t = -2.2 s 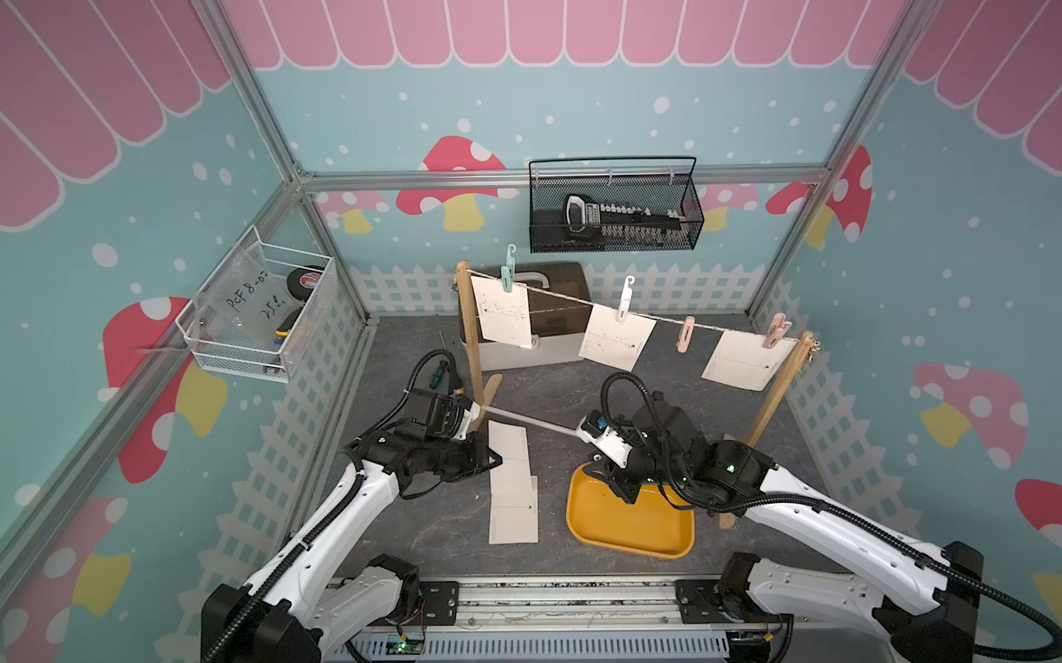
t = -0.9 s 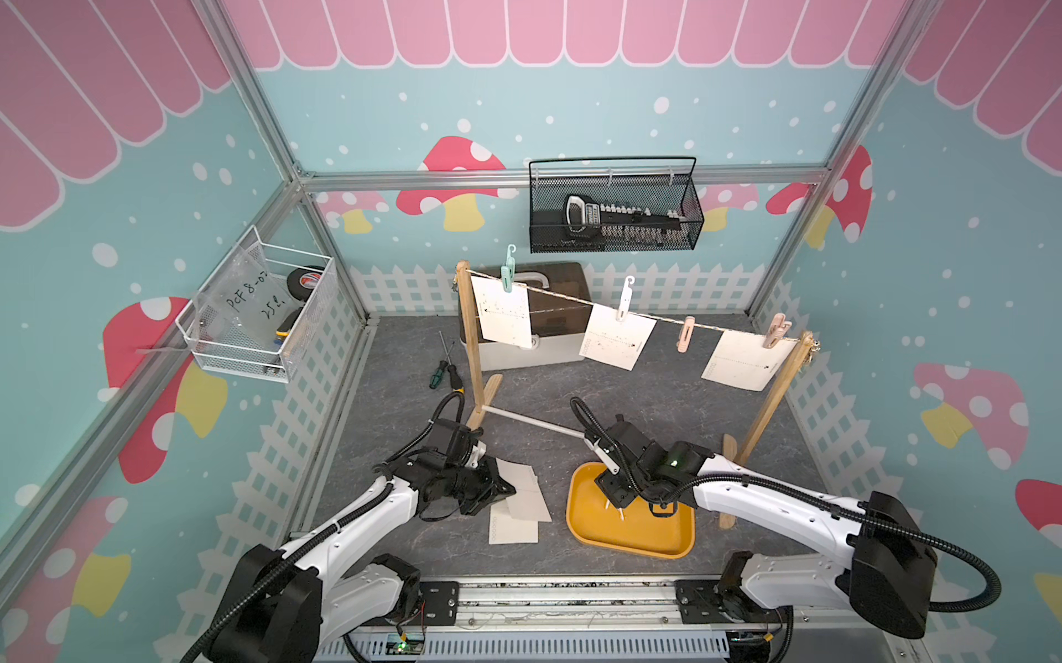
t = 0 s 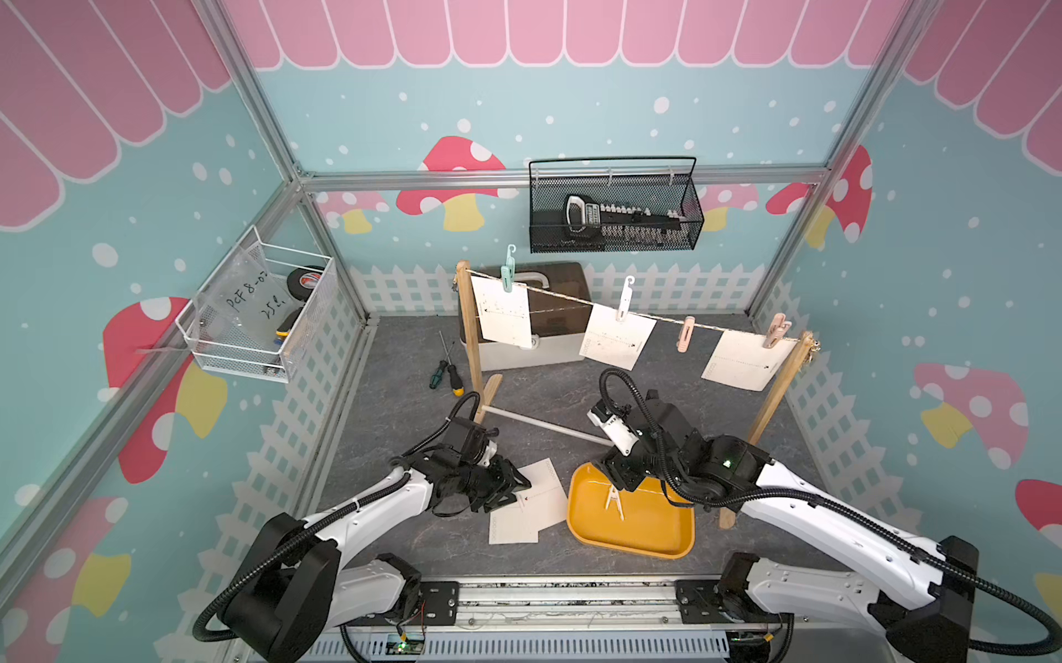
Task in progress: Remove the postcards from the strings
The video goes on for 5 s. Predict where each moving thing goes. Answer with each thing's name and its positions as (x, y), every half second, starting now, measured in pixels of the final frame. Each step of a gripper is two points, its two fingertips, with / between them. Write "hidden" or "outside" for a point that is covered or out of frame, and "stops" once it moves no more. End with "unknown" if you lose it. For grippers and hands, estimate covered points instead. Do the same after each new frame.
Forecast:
cream postcard: (616, 338) (616, 338) (616, 338) (616, 338) (616, 338) (618, 337) (619, 338) (620, 338) (612, 349) (597, 363) (573, 379)
robot's left gripper: (516, 499)/(530, 485) (514, 434)/(535, 428) (540, 337)/(569, 358) (571, 319)/(596, 340) (591, 324)/(604, 340) (597, 331)/(601, 337) (600, 335)/(601, 336) (601, 335)/(602, 336) (595, 352)/(596, 352) (579, 364)/(579, 365) (559, 381)/(560, 381)
robot's right gripper: (592, 461)/(613, 439) (592, 409)/(613, 377) (604, 286)/(635, 259) (614, 292)/(639, 267) (612, 294)/(633, 272) (606, 299)/(622, 280) (605, 300)/(614, 289) (604, 295)/(609, 288) (603, 289)/(609, 282) (606, 279)/(611, 273) (634, 259)/(642, 251)

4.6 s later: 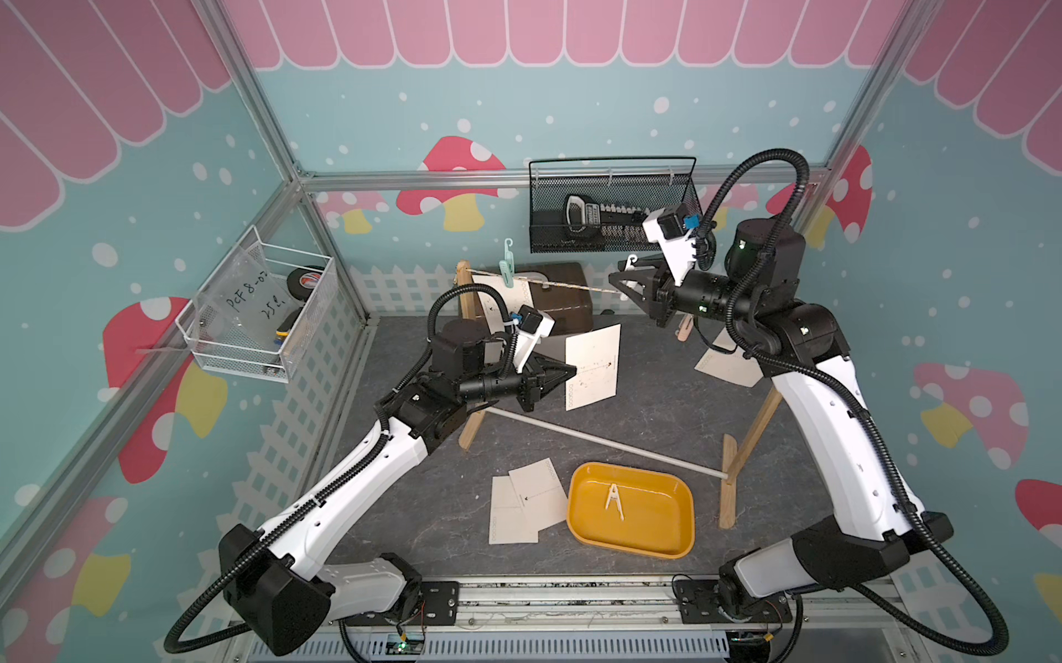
cream postcard: (592, 366) (566, 384) (539, 427) (518, 471) (505, 481) (493, 488) stops
white clothespin: (627, 277) (636, 296) (616, 376) (605, 457) (620, 485) stops
robot's left gripper: (575, 370)/(575, 371) (552, 384)/(553, 385) (524, 429)/(525, 430) (506, 471)/(507, 471) (497, 473)/(498, 473) (488, 472)/(502, 473) (470, 455)/(493, 458) (502, 398)/(529, 415) (553, 371)/(573, 396) (620, 372)/(635, 400) (656, 364)/(669, 392)
robot's right gripper: (611, 276)/(617, 269) (635, 264)/(642, 256) (573, 396)/(577, 387) (597, 463)/(603, 457) (616, 500)/(623, 496) (616, 490)/(629, 484) (615, 486)/(630, 478) (604, 458)/(615, 436) (643, 408)/(664, 380) (709, 303)/(742, 280) (762, 248)/(788, 242)

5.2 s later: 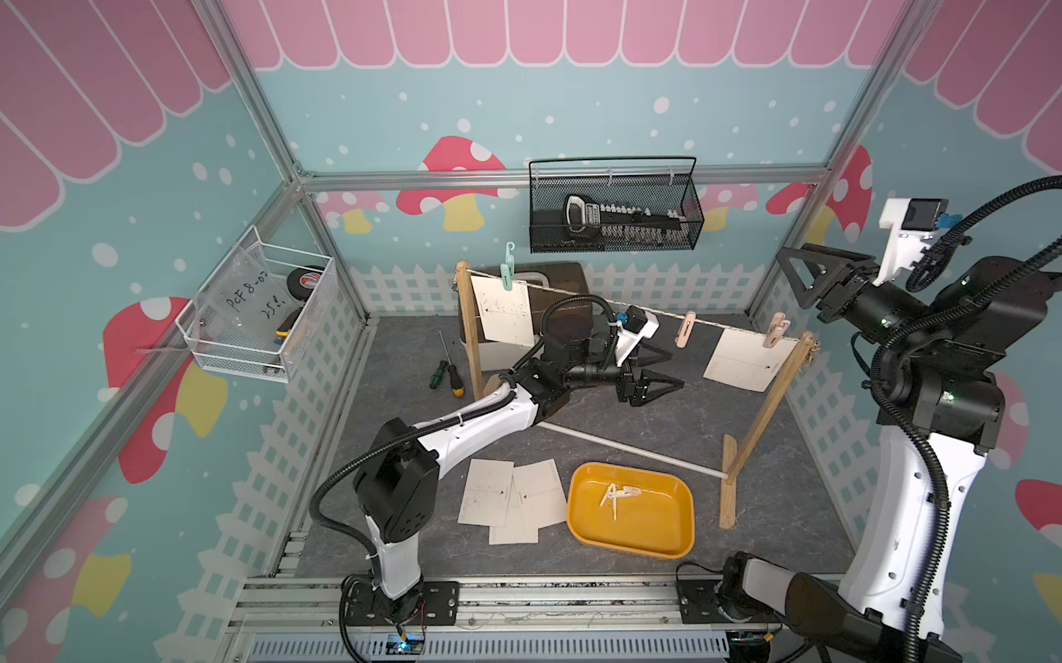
cream postcard: (748, 361) (748, 357) (748, 346) (747, 341) (748, 358) (749, 360) (749, 359) (750, 358) (749, 339) stops
robot's left gripper: (672, 357)/(682, 385) (693, 351)/(696, 377) (704, 351)/(706, 378) (708, 344)/(711, 373) (705, 340)/(709, 370) (710, 332)/(714, 365) (715, 335)/(717, 365) (721, 337)/(719, 367) (723, 340)/(721, 368) (727, 332)/(725, 361) (727, 331)/(727, 359)
robot's right gripper: (782, 251)/(801, 249) (772, 271)/(783, 258) (755, 303)/(765, 287) (749, 312)/(761, 294) (747, 304)/(768, 284) (741, 320)/(767, 296) (745, 318)/(775, 299) (745, 327)/(772, 312) (741, 332)/(765, 320) (746, 323)/(771, 311) (744, 314)/(768, 297)

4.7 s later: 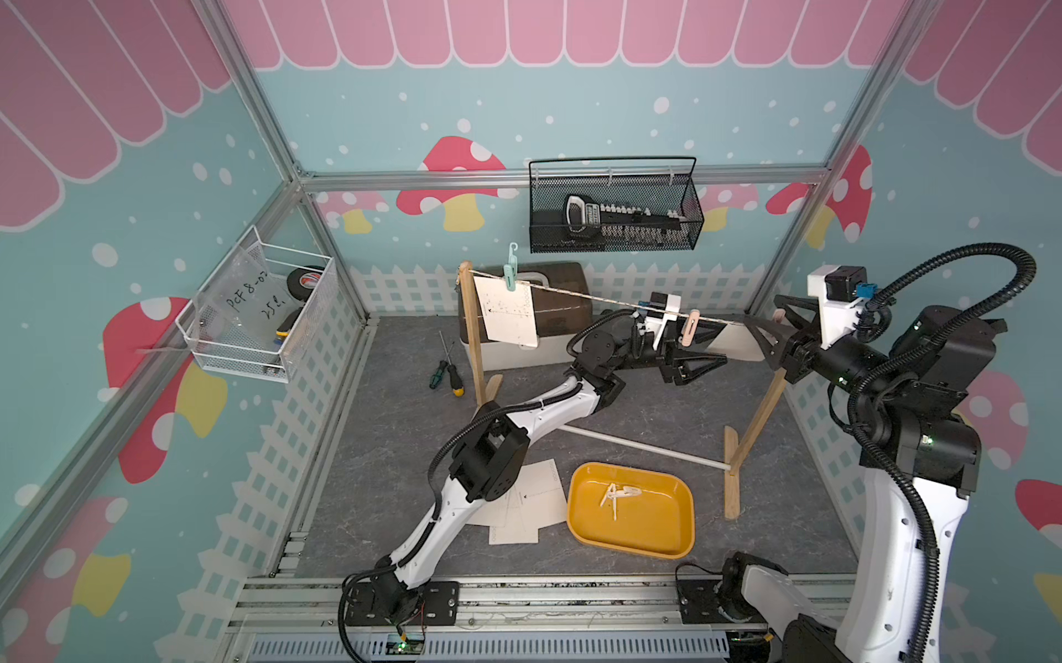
pink clothespin: (778, 323) (777, 322) (776, 320) (775, 318) (775, 314) (773, 311) (769, 309) (767, 308) (765, 308) (763, 308) (754, 310)
robot's left gripper: (727, 330)/(726, 359) (730, 331)/(729, 357) (732, 335)/(733, 351) (733, 343)/(733, 345) (732, 342)/(732, 343) (731, 342)/(731, 343) (731, 340)/(731, 341) (729, 338)/(729, 339) (728, 337)/(728, 338) (726, 339)/(726, 340) (720, 342)/(720, 343)
robot's right gripper: (747, 317)/(772, 301) (742, 315)/(766, 298) (743, 314)/(763, 300) (744, 311)/(763, 297) (744, 308)/(766, 292) (746, 305)/(760, 295) (740, 305)/(761, 288) (737, 300)/(752, 287) (738, 297)/(748, 287) stops

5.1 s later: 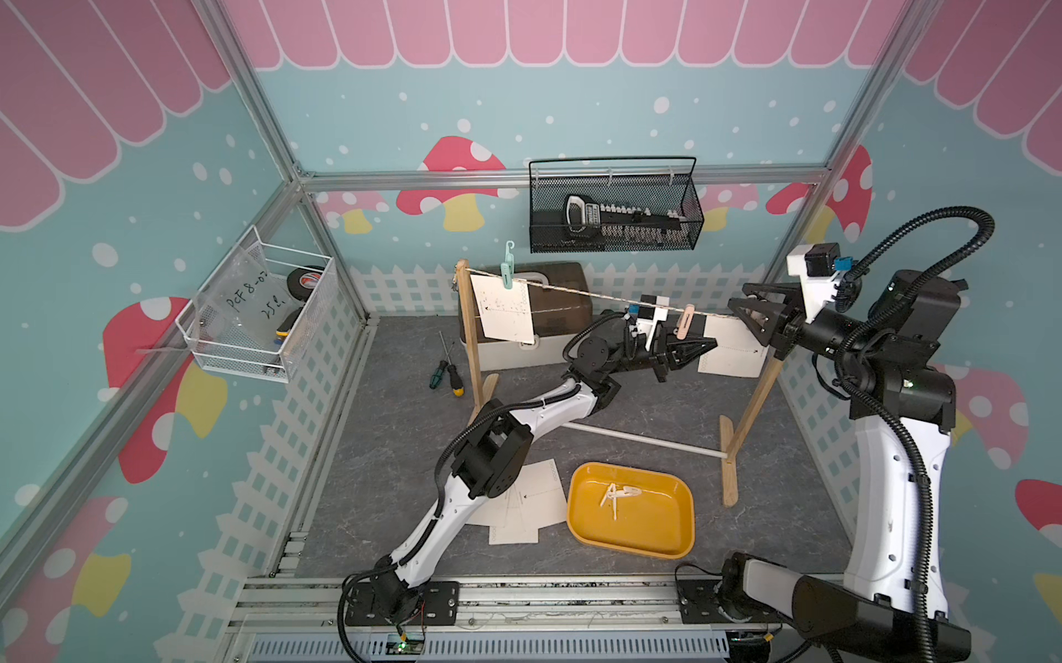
cream postcard: (735, 346) (727, 346) (724, 350) (708, 377) (703, 387) (686, 421) (622, 450) (529, 468) (494, 478) (483, 483) (482, 494)
pink clothespin: (752, 310) (743, 313) (738, 315) (737, 314) (733, 326) stops
robot's left gripper: (715, 341)/(715, 342) (707, 336)/(707, 337) (707, 340)/(707, 341) (690, 376)/(690, 376) (689, 381)/(689, 382) (674, 416)/(674, 417) (619, 436)/(620, 437) (511, 453)/(512, 453) (473, 476)/(474, 475) (466, 476)/(466, 475) (453, 492)/(466, 469)
robot's right gripper: (730, 301)/(742, 290) (728, 305)/(736, 297) (726, 305)/(731, 299) (724, 305)/(727, 301) (740, 301)/(758, 286) (770, 359)/(797, 350) (743, 385)/(768, 379) (745, 370)/(767, 365) stops

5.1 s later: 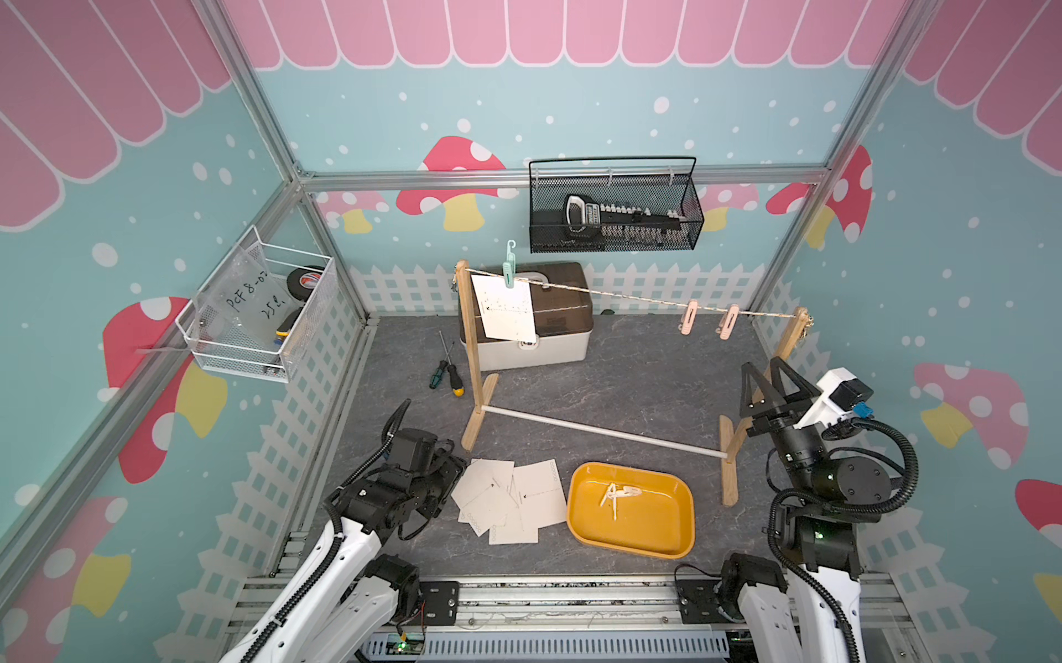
robot's left gripper: (447, 490)/(464, 462) (417, 438)/(448, 413) (475, 390)/(507, 390) (528, 391)/(554, 411) (542, 390)/(566, 413) stops
robot's right gripper: (747, 363)/(770, 359) (730, 353)/(753, 345) (721, 334)/(745, 318) (715, 323)/(736, 313) (709, 321)/(730, 315) (698, 320)/(716, 312) (703, 317)/(717, 309) (703, 318)/(712, 311) (704, 317)/(710, 312) (703, 320)/(709, 316) (702, 328)/(709, 324)

